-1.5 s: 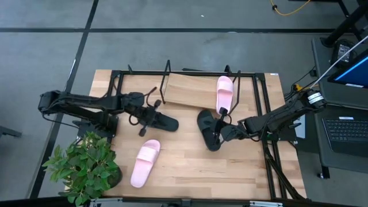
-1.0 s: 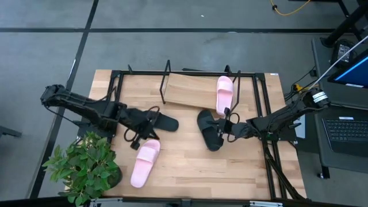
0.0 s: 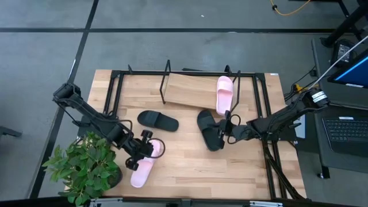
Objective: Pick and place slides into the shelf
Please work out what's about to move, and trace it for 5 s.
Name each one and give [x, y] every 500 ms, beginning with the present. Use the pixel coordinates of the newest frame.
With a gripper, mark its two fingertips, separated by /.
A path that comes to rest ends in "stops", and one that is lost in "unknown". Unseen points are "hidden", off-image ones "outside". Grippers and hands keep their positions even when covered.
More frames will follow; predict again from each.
robot's left gripper: [151, 156]/[151, 156] [151, 157]/[151, 157] [151, 154]/[150, 156] [148, 157]/[146, 163] [148, 158]/[146, 163] [150, 156]/[147, 161] [149, 156]/[147, 161] [149, 155]/[147, 160] [149, 152]/[147, 157] [149, 150]/[148, 155] [149, 151]/[148, 153]

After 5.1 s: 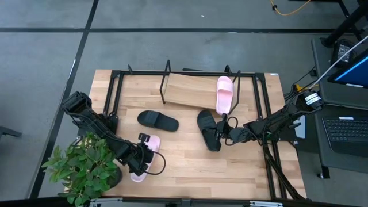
pink slide sandal: [145, 159] [150, 157] [155, 155] [169, 142] [182, 128] [193, 113] [201, 100] [203, 93] [204, 89] stops
robot's left gripper: [149, 151]/[148, 152] [149, 151]/[149, 151] [159, 146]/[159, 146] [172, 133]/[172, 133] [189, 118]/[189, 119] [198, 98]/[198, 98] [203, 88]/[203, 88] [203, 82]/[203, 82] [202, 80]/[202, 80] [211, 79]/[211, 79] [208, 80]/[208, 80]
robot's right gripper: [204, 128]/[204, 128] [204, 128]/[204, 128] [203, 134]/[203, 134] [210, 141]/[210, 141] [215, 146]/[215, 146] [216, 140]/[216, 139] [216, 138]/[216, 138] [215, 136]/[215, 136] [214, 131]/[214, 131] stops

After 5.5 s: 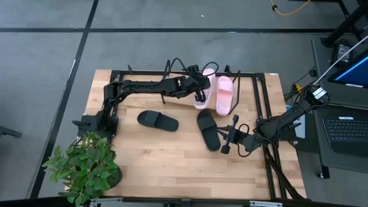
robot's left gripper: [206, 79]/[206, 79] [207, 82]/[207, 83] [207, 83]/[207, 83] [207, 83]/[207, 83] [209, 84]/[209, 84] [207, 82]/[207, 82] [207, 84]/[207, 84] [207, 85]/[207, 86] [207, 85]/[208, 86] [208, 85]/[209, 87] [208, 84]/[209, 90]

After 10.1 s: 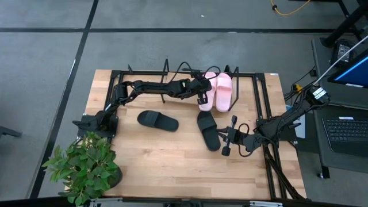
robot's left gripper: [207, 84]/[207, 84] [207, 84]/[207, 84] [207, 82]/[207, 83] [207, 84]/[207, 84] [208, 85]/[208, 86] [207, 84]/[208, 88] [208, 86]/[209, 91] [206, 82]/[207, 87] [202, 79]/[203, 85] [185, 88]/[186, 94] [168, 94]/[168, 100]

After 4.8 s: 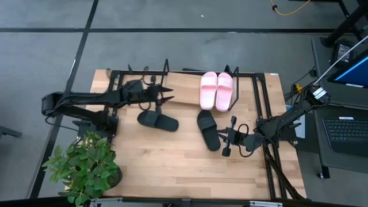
robot's left gripper: [173, 90]/[174, 96] [161, 97]/[162, 102] [153, 103]/[153, 109] [151, 107]/[151, 112] [150, 110]/[150, 114] [145, 112]/[146, 114] [140, 113]/[143, 114] [141, 115]/[144, 117] [143, 117]/[145, 119] [146, 120]/[148, 122] [148, 121]/[149, 122]
robot's right gripper: [212, 132]/[212, 132] [206, 131]/[206, 131] [200, 124]/[201, 124] stops

